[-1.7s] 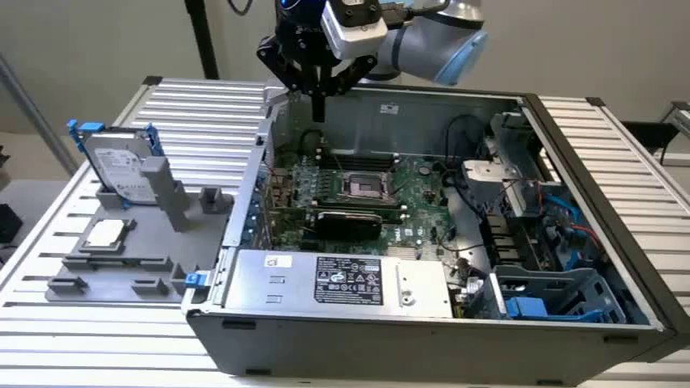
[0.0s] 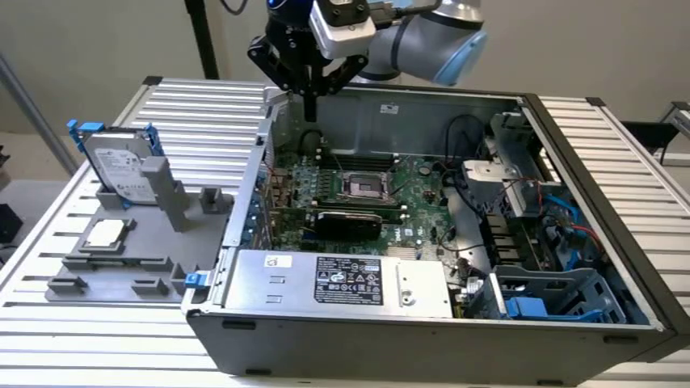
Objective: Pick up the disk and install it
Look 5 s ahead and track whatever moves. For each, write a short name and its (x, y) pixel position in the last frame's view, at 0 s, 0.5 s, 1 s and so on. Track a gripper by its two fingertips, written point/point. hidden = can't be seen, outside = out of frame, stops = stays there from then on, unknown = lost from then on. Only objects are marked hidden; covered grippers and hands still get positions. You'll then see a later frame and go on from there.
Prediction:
gripper: (312, 118)/(312, 118) (294, 118)/(293, 118) (275, 118)/(275, 118) (257, 117)/(257, 117) (239, 115)/(239, 115) (222, 113)/(221, 113) (204, 111)/(203, 111) (186, 109)/(186, 109) (168, 107)/(168, 107) (151, 105)/(151, 105) (135, 102)/(134, 102)

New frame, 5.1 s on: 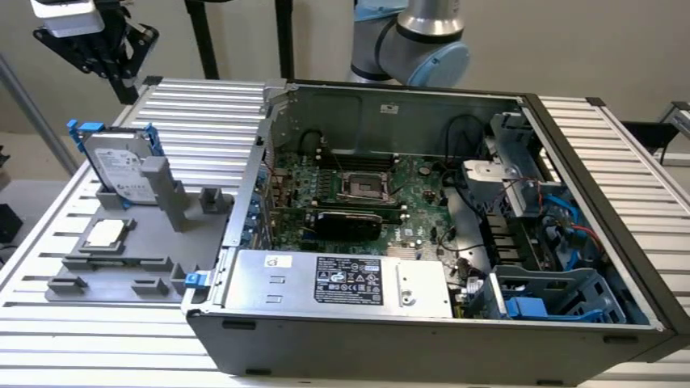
gripper: (132, 102)/(131, 102) (117, 99)/(116, 99) (107, 98)/(106, 98) (100, 98)/(100, 98) (92, 98)/(92, 98) (85, 98)/(84, 98) (80, 97)/(79, 97) stops

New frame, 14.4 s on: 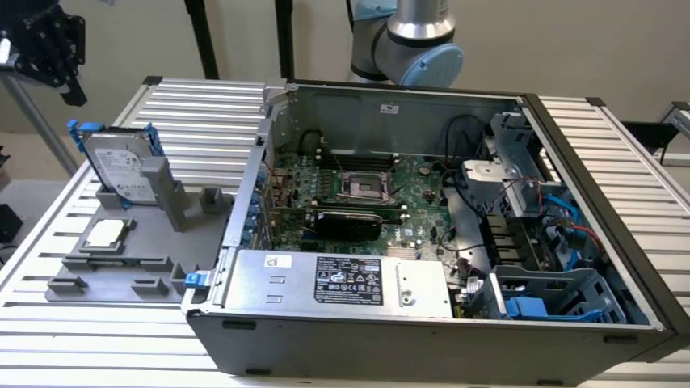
gripper: (78, 103)/(78, 103) (82, 102)/(78, 105) (86, 99)/(75, 111) (91, 101)/(76, 119) (94, 107)/(79, 124) (97, 112)/(82, 130) (100, 117)/(86, 135) (102, 122)/(89, 140) (105, 127)/(92, 145) (106, 132)/(94, 150) (108, 137)/(96, 154)

